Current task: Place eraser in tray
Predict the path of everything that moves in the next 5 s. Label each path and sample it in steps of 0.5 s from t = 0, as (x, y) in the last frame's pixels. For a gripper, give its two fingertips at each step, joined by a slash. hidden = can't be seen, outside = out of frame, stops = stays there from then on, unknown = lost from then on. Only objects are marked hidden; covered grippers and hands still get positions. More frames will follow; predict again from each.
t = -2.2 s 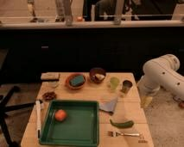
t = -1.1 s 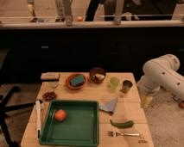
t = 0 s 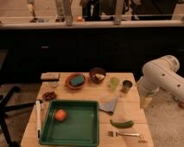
robot's right gripper: (141, 107)/(135, 86) (138, 107)/(130, 86) (132, 105)/(125, 84) (121, 100)/(114, 80) (113, 97)/(107, 79) (114, 97)/(108, 79) (110, 95)/(105, 77) (103, 92)/(98, 75) (97, 91)/(94, 73) (87, 90)/(86, 73) (81, 91)/(79, 74)

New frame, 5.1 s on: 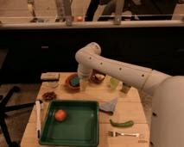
robot's right gripper: (82, 91)/(80, 74) (81, 91)/(79, 73) (79, 88)/(81, 71) (72, 85)/(73, 69) (67, 84)/(67, 68) (63, 83)/(63, 69) (60, 84)/(60, 69) (56, 85)/(55, 70) (54, 85)/(53, 71) (54, 83)/(53, 75) (54, 80)/(54, 79)

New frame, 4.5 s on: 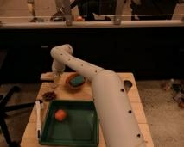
wooden eraser with black felt: (50, 77) (49, 79) (48, 78) (49, 78) (51, 77) (53, 78) (58, 83) (61, 88) (62, 90) (62, 90) (64, 94)
robot's right gripper: (54, 83)/(53, 75) (54, 80)/(54, 79) (53, 79)/(53, 78) (53, 77)/(53, 76) (55, 76)/(55, 75) (59, 77)/(59, 76) (65, 82)/(65, 80) (68, 87)/(68, 86) (68, 89)/(68, 88) (68, 89)/(68, 88) (71, 92)/(71, 91)

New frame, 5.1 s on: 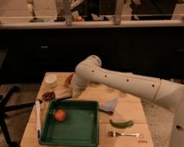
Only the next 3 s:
wooden eraser with black felt: (64, 95) (67, 98) (72, 102) (76, 105) (79, 108) (78, 110) (78, 110)
robot's right gripper: (72, 93)/(71, 92) (74, 97)/(74, 95) (78, 101)/(78, 100) (84, 106)/(84, 105) (85, 109)/(85, 108) (84, 110)/(84, 109) (84, 111)/(84, 109)

